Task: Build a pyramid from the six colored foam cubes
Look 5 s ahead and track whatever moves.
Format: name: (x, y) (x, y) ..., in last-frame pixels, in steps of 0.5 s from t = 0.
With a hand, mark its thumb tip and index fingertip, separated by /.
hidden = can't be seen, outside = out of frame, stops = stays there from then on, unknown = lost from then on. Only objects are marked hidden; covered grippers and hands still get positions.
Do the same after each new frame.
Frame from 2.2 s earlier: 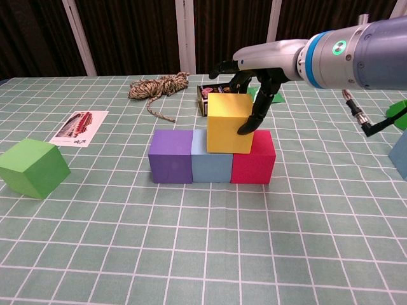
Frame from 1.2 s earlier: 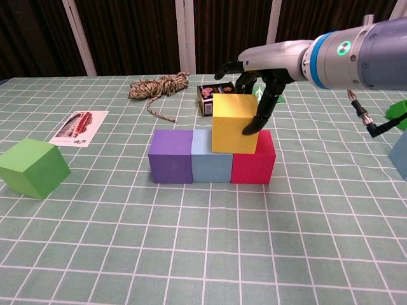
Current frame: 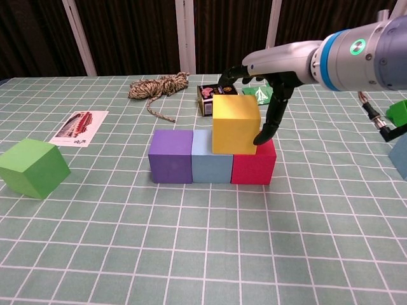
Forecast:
green foam cube: (33, 168) (33, 168) (33, 168) (33, 168) (33, 168) (33, 168) (33, 168) (36, 156) (55, 129) (98, 111) (145, 105)
left robot hand: outside outside outside outside (1, 159)/(46, 100) (5, 173)/(60, 114) (15, 182)/(68, 125) (24, 164)/(68, 111) (46, 135)/(84, 82) (93, 115)/(127, 64) (145, 107)/(174, 60)
right robot hand: (255, 143)/(220, 86) (314, 141)/(278, 78) (378, 144)/(345, 72) (397, 144)/(367, 67) (393, 137)/(367, 61) (390, 136)/(366, 60) (389, 134)/(366, 59) (389, 132)/(365, 56) (388, 129)/(365, 52) (390, 118)/(369, 43) (393, 105)/(375, 30)

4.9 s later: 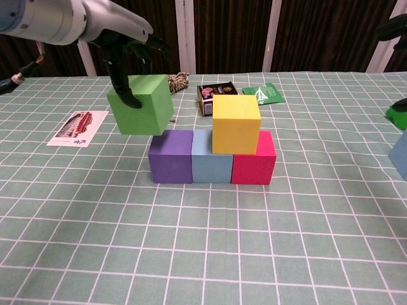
green foam cube: (141, 104) (160, 109) (163, 114) (169, 115) (175, 116) (181, 119) (186, 120) (187, 119) (189, 120) (188, 122) (186, 122)
left robot hand: (140, 106)/(170, 58) (162, 110)/(190, 65) (167, 116)/(193, 71) (173, 118)/(199, 72) (179, 120)/(204, 73) (185, 123)/(209, 77) (189, 125)/(213, 79) (191, 124)/(215, 77) (194, 125)/(216, 78) (192, 127)/(215, 80) (190, 127)/(214, 80)
right robot hand: (392, 107)/(375, 33) (396, 94)/(378, 20) (398, 90)/(380, 16) (399, 87)/(381, 13) (399, 86)/(382, 11) (400, 83)/(382, 10) stops

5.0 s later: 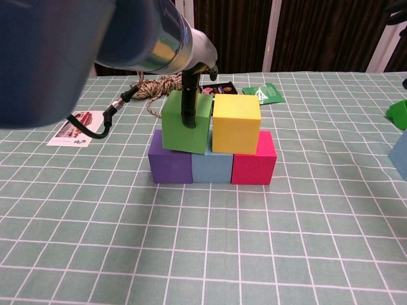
left robot hand: (190, 127)/(214, 80) (187, 125)/(209, 78) (187, 124)/(207, 76) (191, 127)/(209, 78) (193, 129)/(211, 79) (195, 130)/(213, 80) (197, 130)/(214, 80) (197, 132)/(215, 81) (197, 134)/(216, 76) (182, 112)/(202, 49) (121, 77)/(129, 6)
right robot hand: (403, 85)/(383, 11) (402, 85)/(383, 11) (401, 85)/(382, 12) (401, 83)/(382, 10) (401, 83)/(382, 9) (401, 83)/(381, 10) (401, 84)/(381, 10) (401, 84)/(380, 11) (400, 88)/(379, 15) (401, 99)/(378, 26) (403, 123)/(377, 51)

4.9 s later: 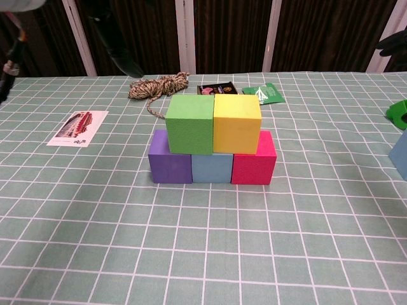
light blue foam cube: (406, 156) (406, 156) (406, 156) (406, 156) (406, 156) (406, 156) (406, 155) (406, 145) (406, 127) (406, 165) (406, 187)
left robot hand: (141, 76)/(155, 8) (41, 82)/(25, 0) outside outside outside outside outside outside outside outside outside
right robot hand: (402, 119)/(376, 47) (406, 138)/(382, 69) (406, 166)/(389, 97) outside outside outside outside outside outside outside (406, 197)/(394, 133)

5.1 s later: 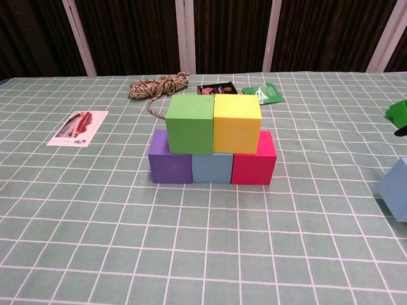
light blue foam cube: (406, 189) (402, 193) (403, 193) (403, 193) (402, 191) (400, 167) (401, 81) (346, 36) (278, 48) (245, 61) (237, 64)
right robot hand: (406, 197)/(394, 133) (406, 203)/(397, 140) outside (406, 203)/(399, 143) (406, 198)/(394, 140) (406, 171)/(395, 112) (406, 81)/(405, 22) (358, 39)/(344, 0) (281, 52)/(262, 2) (246, 66)/(228, 5) (235, 68)/(228, 10)

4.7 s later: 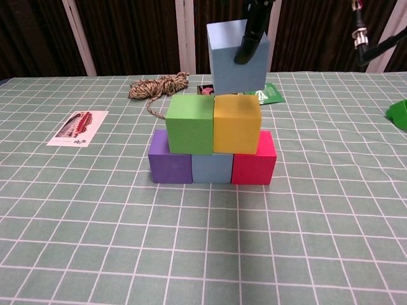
light blue foam cube: (238, 57) (236, 69) (225, 75) (216, 79) (213, 79) (216, 80) (220, 80) (225, 80) (229, 81) (231, 82) (226, 83)
right robot hand: (237, 62)/(226, 0) (233, 71)/(230, 17) (221, 77)/(225, 26) (213, 81)/(215, 30) (211, 81)/(213, 31) (213, 83)/(213, 32) (218, 84)/(216, 34) (223, 83)/(220, 34) (227, 84)/(225, 34) (229, 85)/(226, 35) (224, 86)/(222, 37)

